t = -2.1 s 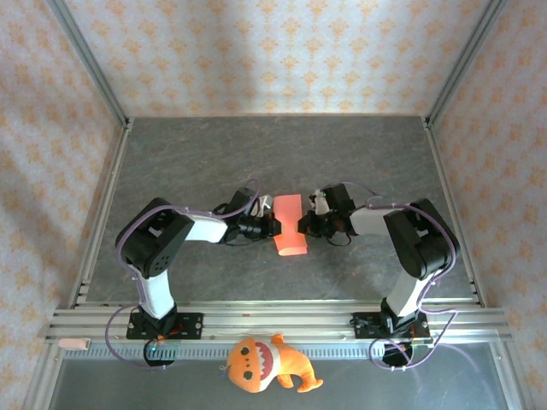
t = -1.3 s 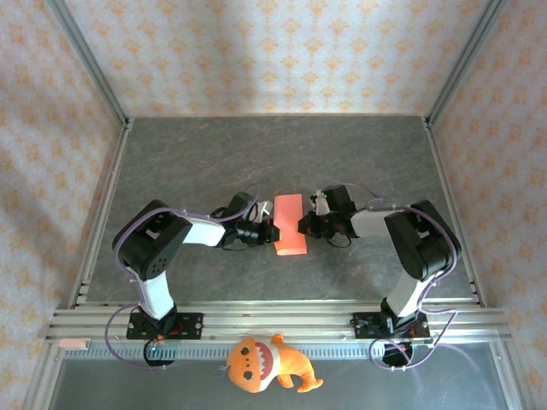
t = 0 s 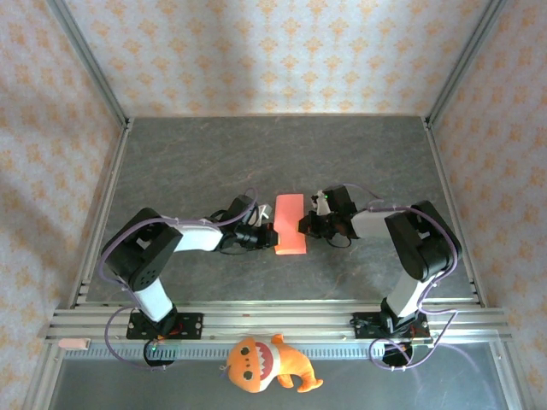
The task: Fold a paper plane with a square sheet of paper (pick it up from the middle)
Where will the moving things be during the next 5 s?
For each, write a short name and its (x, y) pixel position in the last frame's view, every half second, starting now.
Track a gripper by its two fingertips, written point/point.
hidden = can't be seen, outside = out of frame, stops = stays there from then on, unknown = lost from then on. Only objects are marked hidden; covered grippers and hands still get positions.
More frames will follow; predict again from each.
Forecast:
robot's left gripper: (279, 242)/(279, 242) (283, 247)/(283, 247) (277, 250)/(277, 250) (281, 240)/(281, 240) (269, 248)/(269, 248) (284, 245)/(285, 245) (272, 256)/(272, 256) (283, 220)/(283, 220) (285, 225)/(285, 225) (283, 225)/(283, 225) (282, 217)/(282, 217)

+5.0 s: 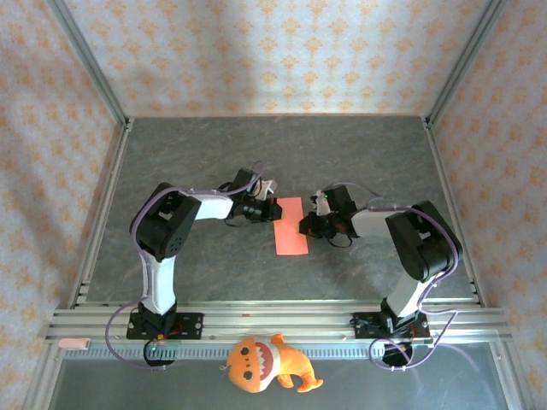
robot's left gripper: (282, 217)/(282, 217) (283, 212)/(283, 212) (282, 210)/(282, 210) (279, 205)/(279, 205) (277, 201)/(277, 200) (273, 196)/(273, 196) (270, 190)/(270, 190) (283, 203)/(283, 203) (277, 199)/(277, 199) (273, 188)/(273, 188) (282, 205)/(282, 205)
robot's right gripper: (300, 232)/(300, 232) (300, 233)/(300, 233) (300, 233)/(300, 233) (300, 233)/(300, 233) (300, 233)/(300, 233) (300, 233)/(300, 233) (300, 233)/(300, 233) (300, 233)/(300, 233) (300, 233)/(300, 233) (298, 231)/(302, 233) (311, 228)/(318, 232)

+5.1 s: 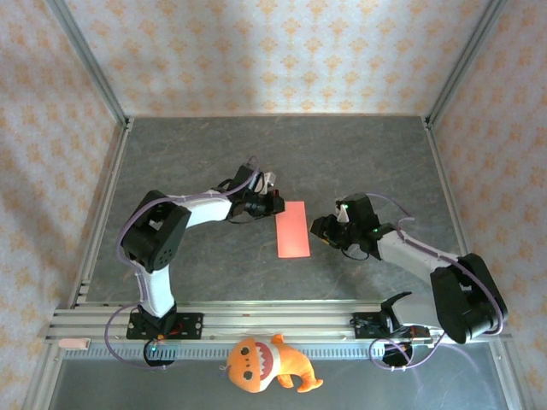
robot's left gripper: (285, 208)/(285, 208) (288, 215)/(288, 215) (287, 219)/(288, 219) (287, 219)/(288, 219) (288, 219)/(288, 219) (288, 219)/(288, 219) (288, 219)/(288, 219) (285, 218)/(289, 217) (276, 212)/(282, 210) (264, 210)/(270, 209) (266, 214)/(272, 213)
robot's right gripper: (311, 231)/(318, 235) (309, 237)/(317, 243) (303, 249)/(312, 255) (301, 240)/(308, 245) (297, 233)/(303, 238) (298, 233)/(302, 236) (301, 231)/(303, 233) (302, 233)/(302, 233) (307, 237)/(307, 238) (298, 232)/(300, 234) (301, 231)/(303, 232)

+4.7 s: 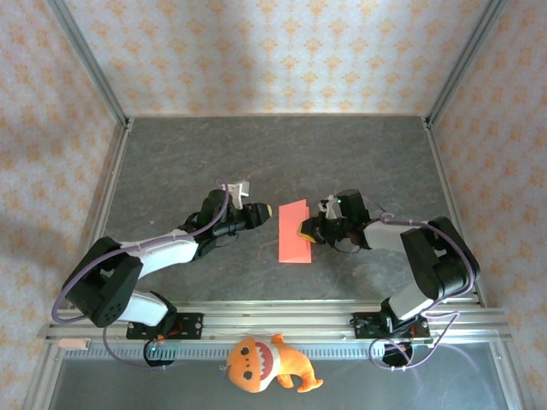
robot's left gripper: (265, 211)/(270, 210) (267, 215)/(273, 214) (279, 219)/(288, 221) (296, 241)/(309, 257) (297, 243)/(309, 262) (298, 239)/(307, 254) (301, 243)/(305, 250) (303, 245)/(303, 245) (301, 237)/(301, 238) (305, 236)/(305, 236) (309, 230)/(309, 230)
robot's right gripper: (298, 232)/(299, 234) (300, 231)/(302, 232) (304, 231)/(305, 231) (304, 230)/(304, 230) (304, 231)/(304, 231) (304, 231)/(304, 231) (305, 231)/(305, 232) (314, 223)/(319, 228) (333, 218)/(339, 223) (328, 224)/(332, 228) (319, 237)/(319, 237)

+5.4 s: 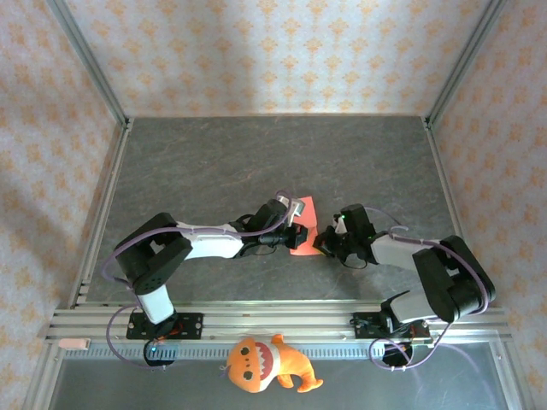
robot's left gripper: (308, 233)/(308, 233) (304, 237)/(305, 238) (303, 238)/(304, 238) (305, 239)/(305, 239) (307, 237)/(307, 237) (308, 235)/(308, 235) (302, 230)/(302, 230) (296, 230)/(296, 230) stops

